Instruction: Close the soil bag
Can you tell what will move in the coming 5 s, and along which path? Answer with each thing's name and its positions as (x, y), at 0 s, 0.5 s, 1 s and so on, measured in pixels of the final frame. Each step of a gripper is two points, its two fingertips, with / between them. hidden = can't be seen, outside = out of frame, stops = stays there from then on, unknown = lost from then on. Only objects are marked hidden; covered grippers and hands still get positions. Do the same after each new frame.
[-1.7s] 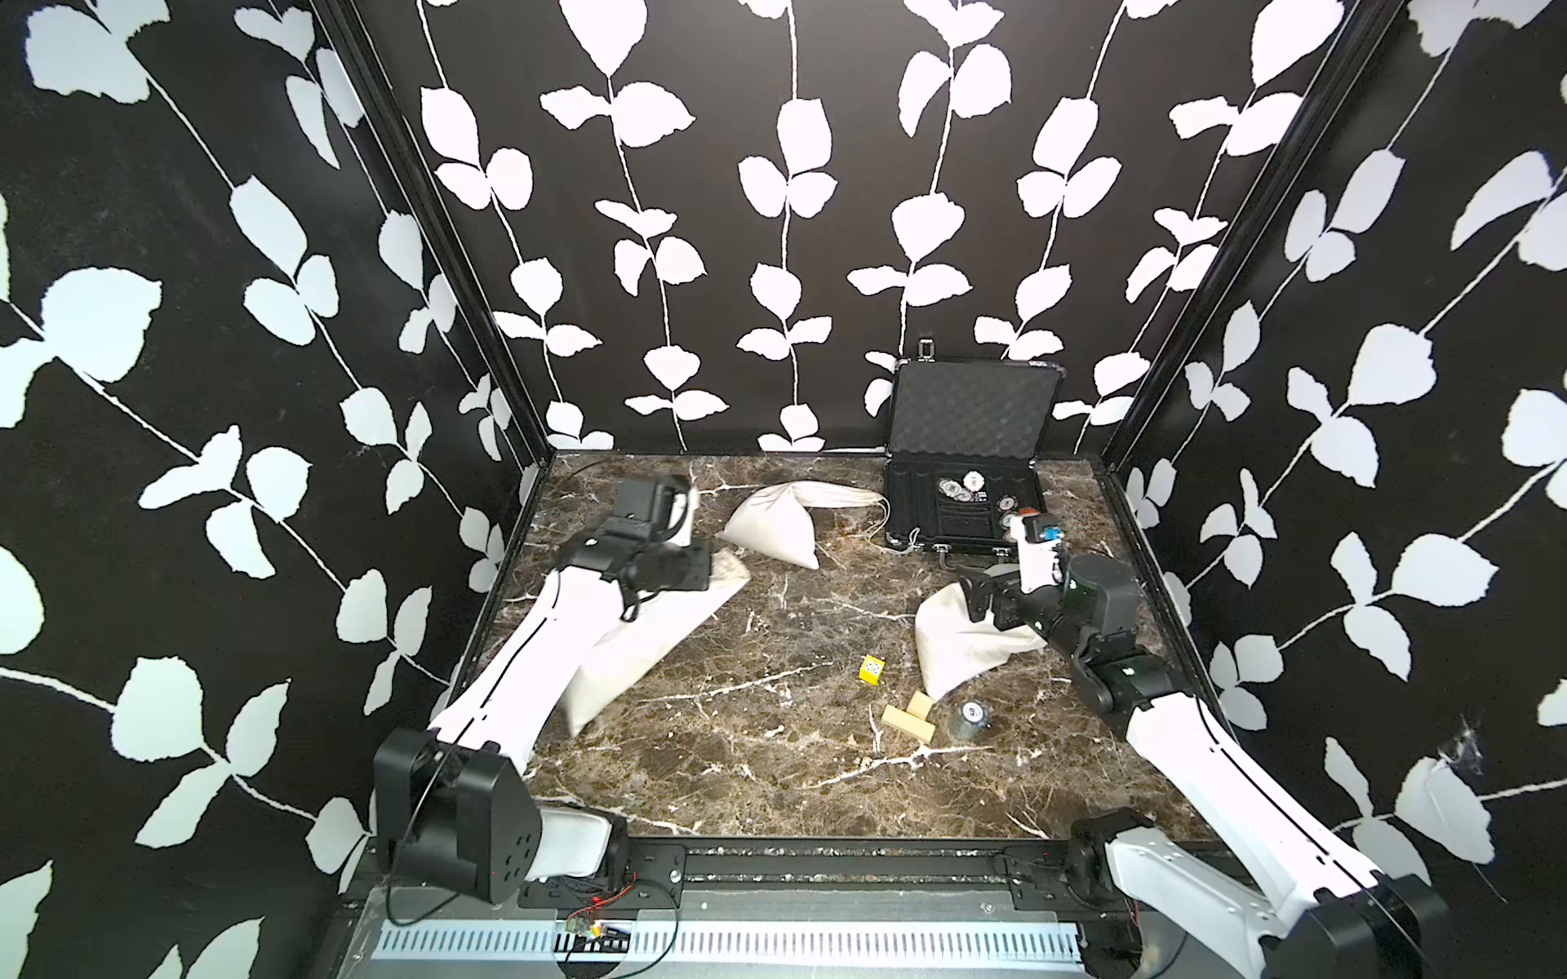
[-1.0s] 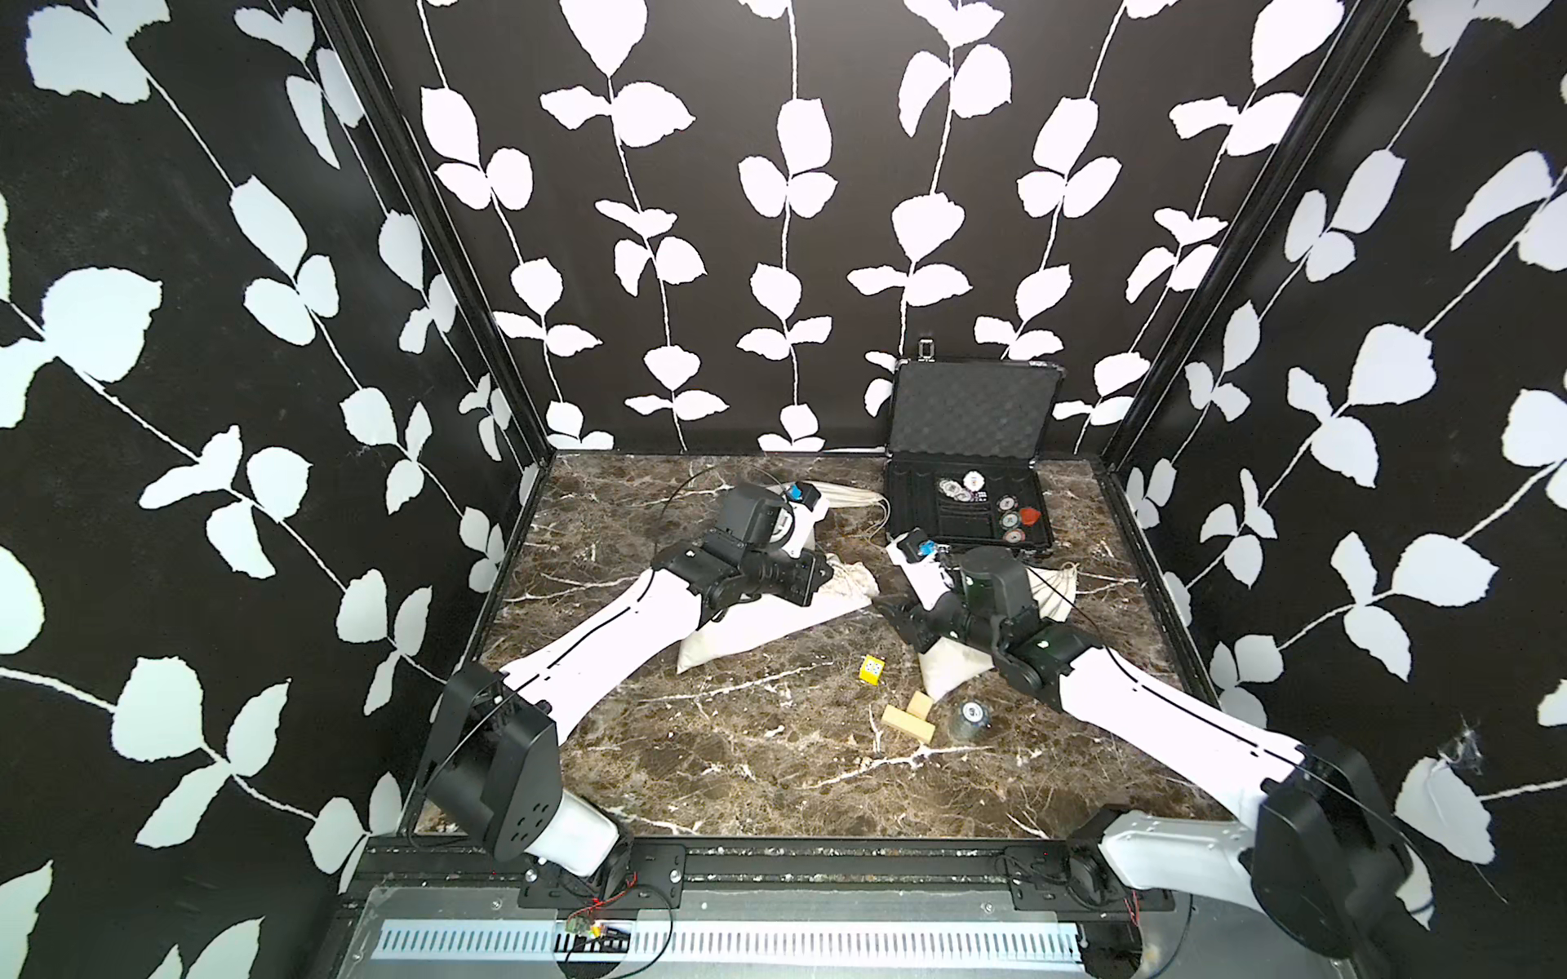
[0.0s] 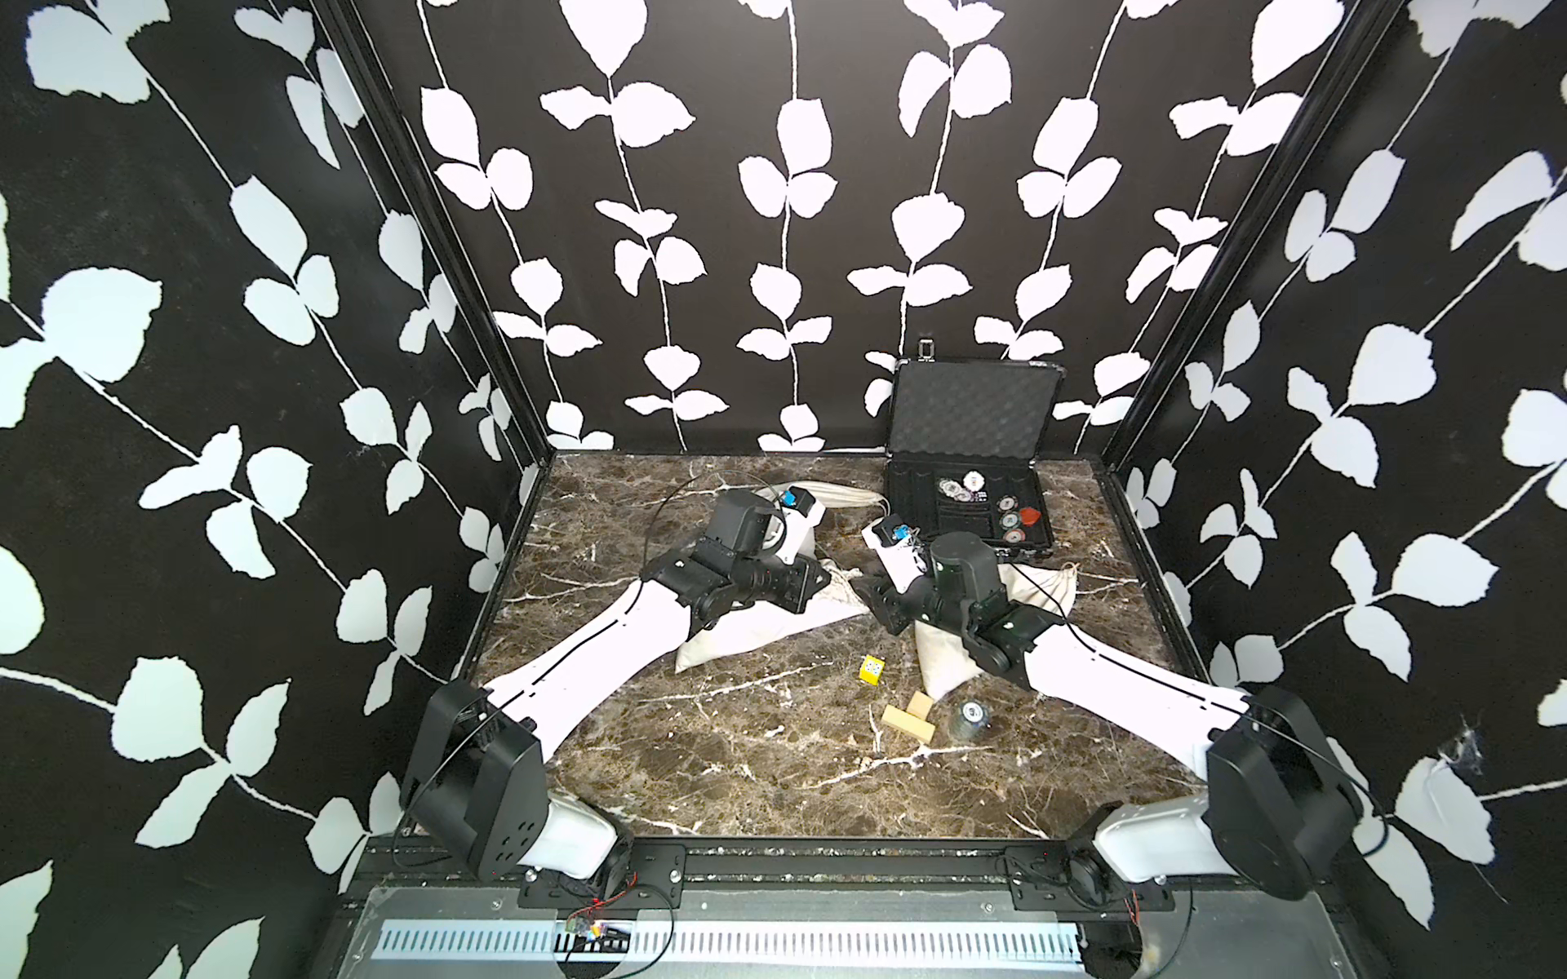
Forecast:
robot's left gripper: (829, 581)/(829, 581) (827, 578)/(827, 579) (800, 561)/(826, 574) (791, 548)/(818, 571) (798, 538)/(820, 562) (818, 538)/(823, 544) (837, 536)/(837, 536) (850, 542)/(850, 542) stops
robot's right gripper: (849, 583)/(864, 568) (871, 569)/(871, 569) (867, 561)/(867, 561) (838, 550)/(838, 550) (838, 550)/(838, 550) (838, 550)/(838, 550) (878, 552)/(906, 520) (847, 569)/(861, 549) (849, 565)/(861, 550) (854, 556)/(857, 552) (865, 542)/(866, 540)

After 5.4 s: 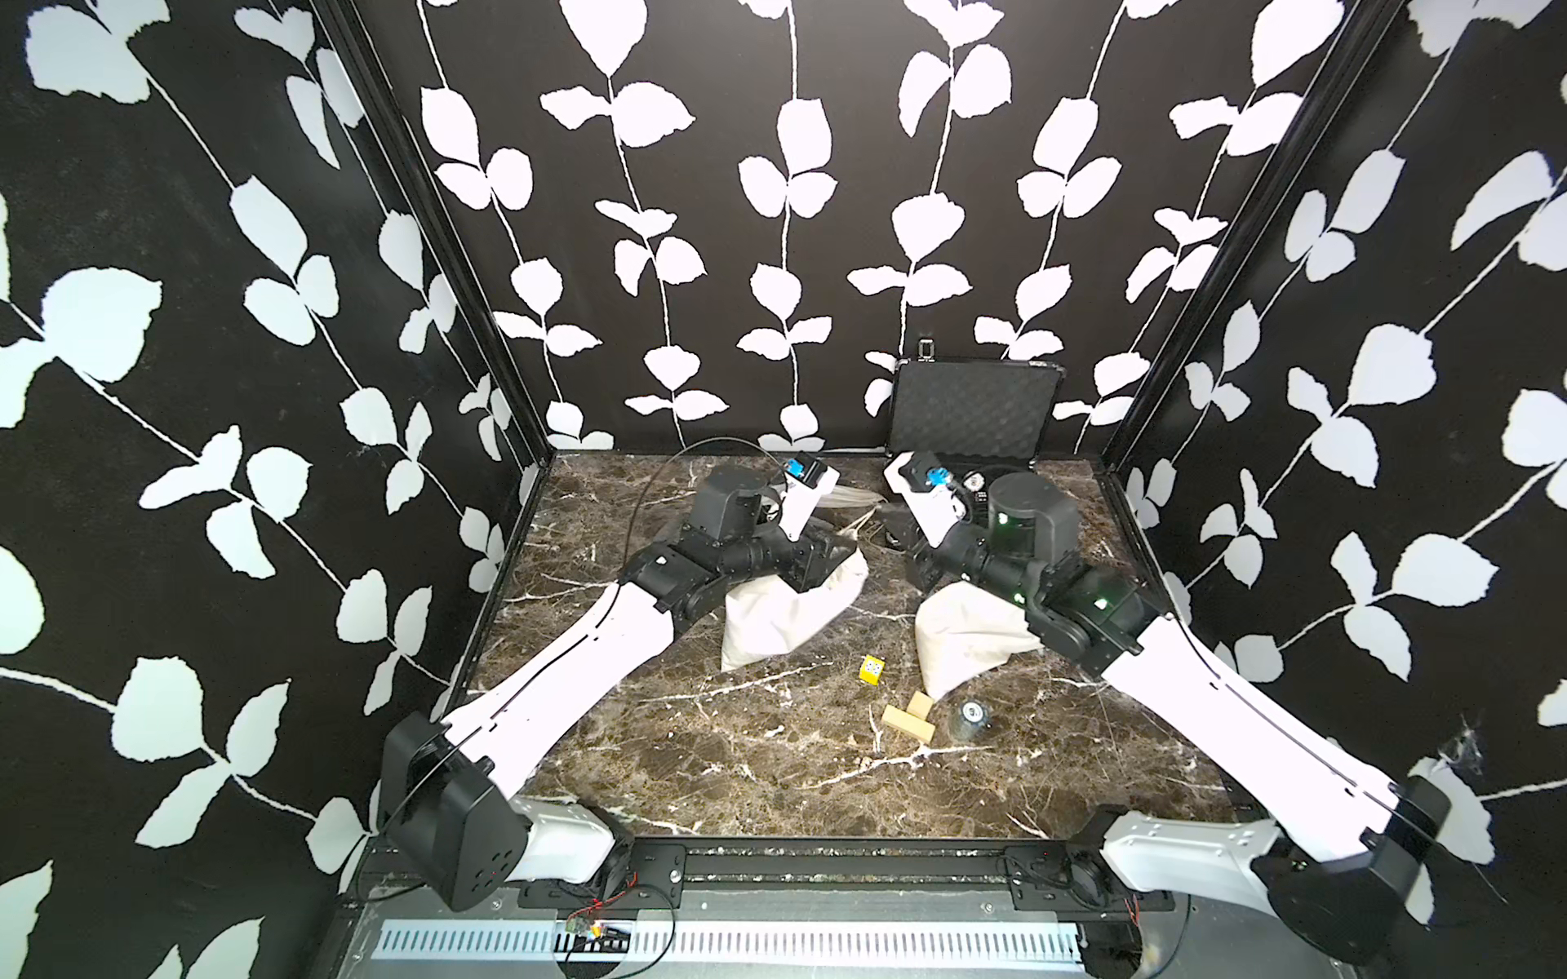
white cloth drawstring soil bag: (786, 605) (874, 619) (837, 626) (827, 635) (813, 617) (816, 604) (813, 599) (814, 595) (817, 595) (824, 591) (819, 580)
small yellow cube: (872, 668) (904, 698) stops
robot's left gripper: (832, 530)/(854, 547) (832, 473)/(864, 506) (867, 502)/(867, 503) (808, 545)/(821, 553) (767, 590)/(798, 604) (791, 495)/(841, 533) (852, 447)/(882, 471) (869, 438)/(869, 438) (859, 436)/(860, 436) (842, 428)/(843, 429) (779, 422)/(780, 422)
robot's right gripper: (876, 511)/(876, 511) (861, 477)/(861, 477) (861, 478)/(861, 478) (903, 477)/(903, 477) (953, 442)/(953, 442) (873, 430)/(873, 430) (867, 416)/(867, 416) (872, 447)/(888, 432) (824, 523)/(857, 493) (820, 470)/(826, 467) (812, 482)/(817, 478)

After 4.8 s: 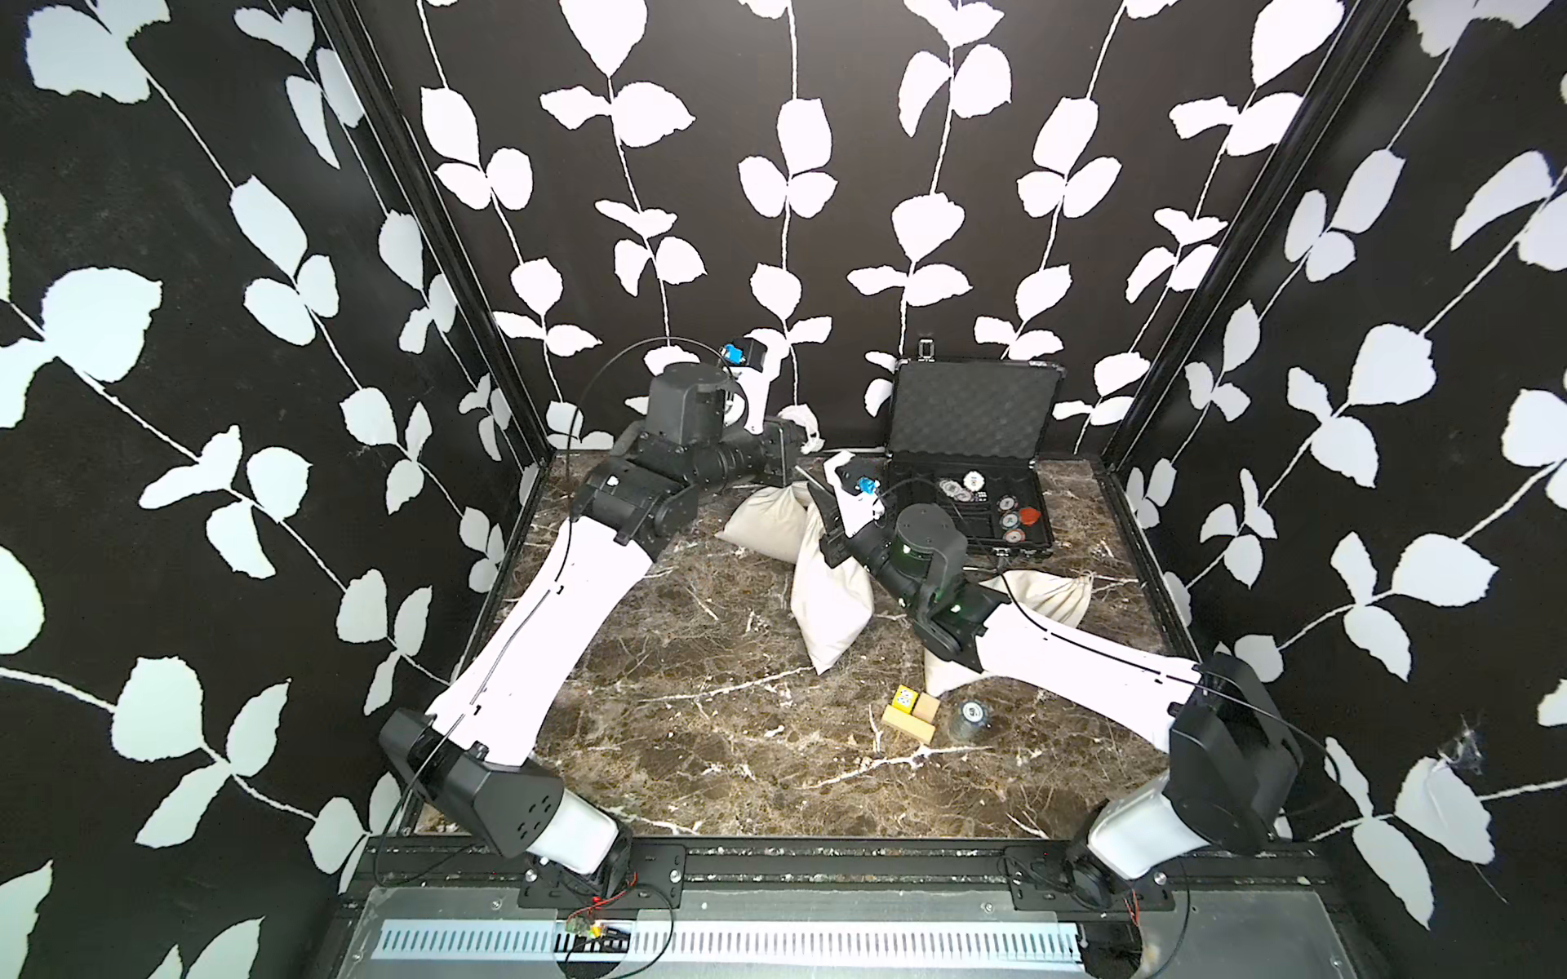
white cloth drawstring soil bag: (830, 587) (807, 560) (796, 551) (791, 577) (785, 593) (793, 594) (809, 593) (825, 584) (856, 547) (832, 577) (772, 610)
robot's left gripper: (799, 428)/(800, 428) (731, 399)/(732, 399) (716, 432)/(716, 432) (750, 451)/(751, 451) (775, 460)/(775, 460) (738, 465)/(739, 465) (736, 469)/(736, 469) (736, 487)/(736, 487) (734, 470)/(734, 470) (733, 461)/(733, 461) (732, 445)/(733, 445)
robot's right gripper: (814, 487)/(818, 484) (835, 501)/(841, 494) (858, 534)/(858, 534) (845, 565)/(867, 545) (737, 534)/(771, 497) (767, 507)/(771, 504) (801, 500)/(807, 495) (798, 511)/(803, 505) (874, 522)/(877, 519) (859, 572)/(877, 550) (748, 538)/(779, 497)

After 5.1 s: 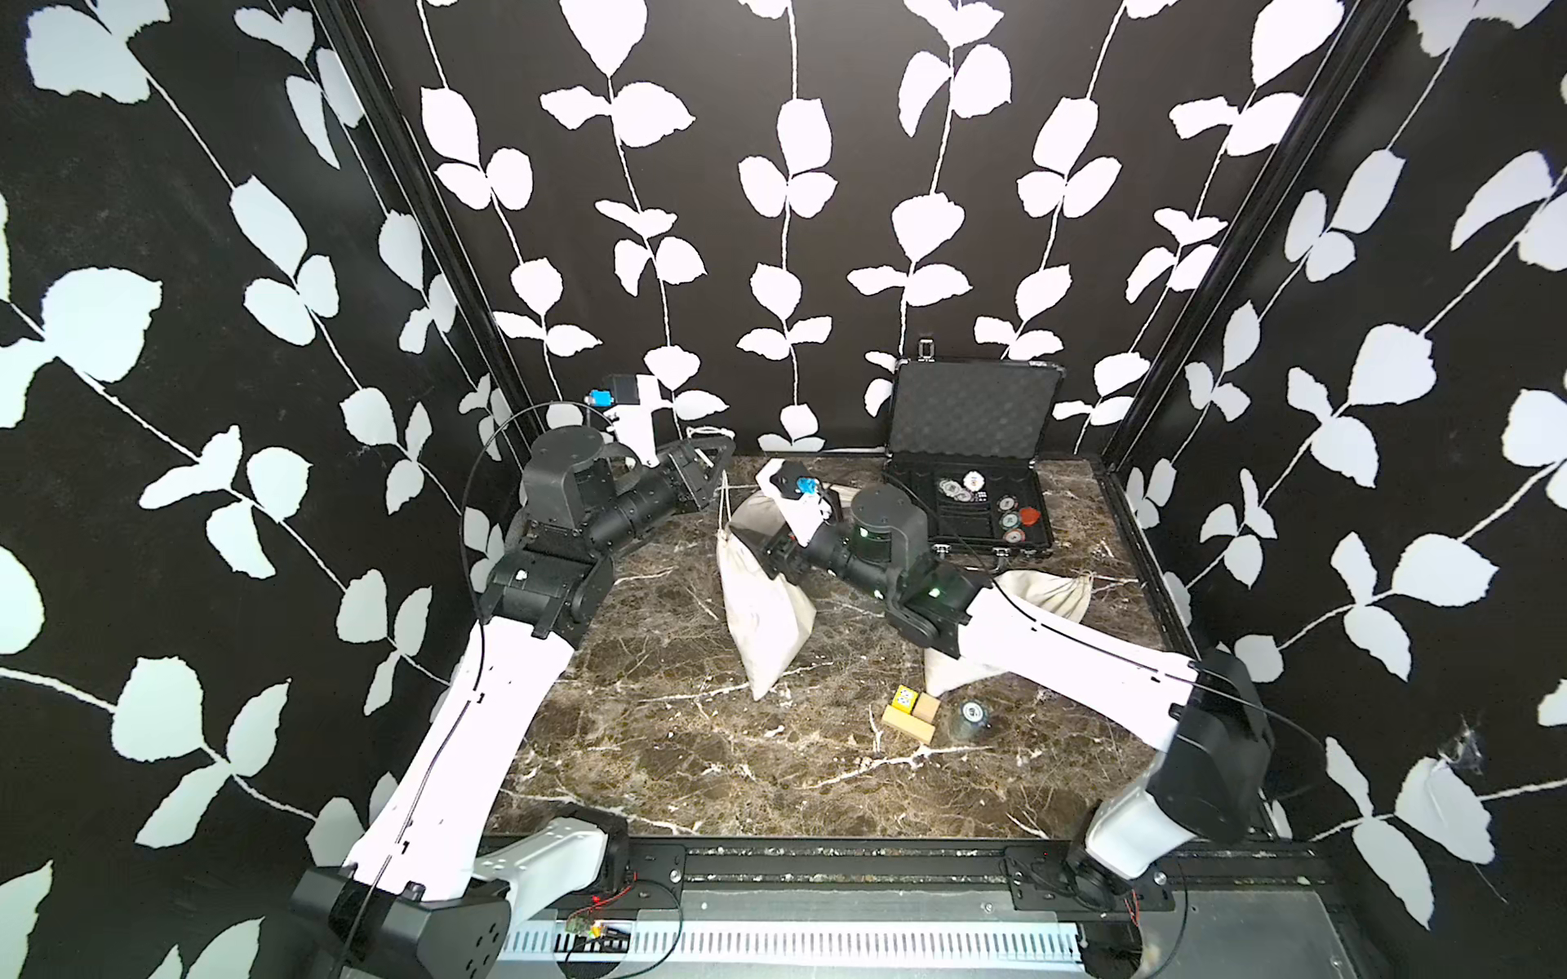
white cloth drawstring soil bag: (766, 609) (777, 608) (788, 597) (820, 592) (837, 583) (848, 602) (856, 608) (862, 597) stops
robot's left gripper: (732, 444)/(733, 444) (714, 455)/(714, 455) (729, 463)/(730, 462) (738, 460)/(738, 459) (740, 455)/(740, 455) (724, 534)/(724, 534) (698, 567)/(698, 567) (602, 596)/(654, 574) (602, 606)/(662, 607) (606, 583)/(664, 587) (612, 581)/(669, 586)
robot's right gripper: (730, 528)/(762, 487) (739, 500)/(739, 500) (781, 503)/(783, 502) (813, 494)/(814, 493) (855, 490)/(857, 488) (846, 551)/(849, 548) (925, 583)/(948, 566) (1024, 592)/(1087, 586) (1038, 600)/(1098, 607) (1009, 579)/(1067, 577) (1010, 585)/(1068, 583)

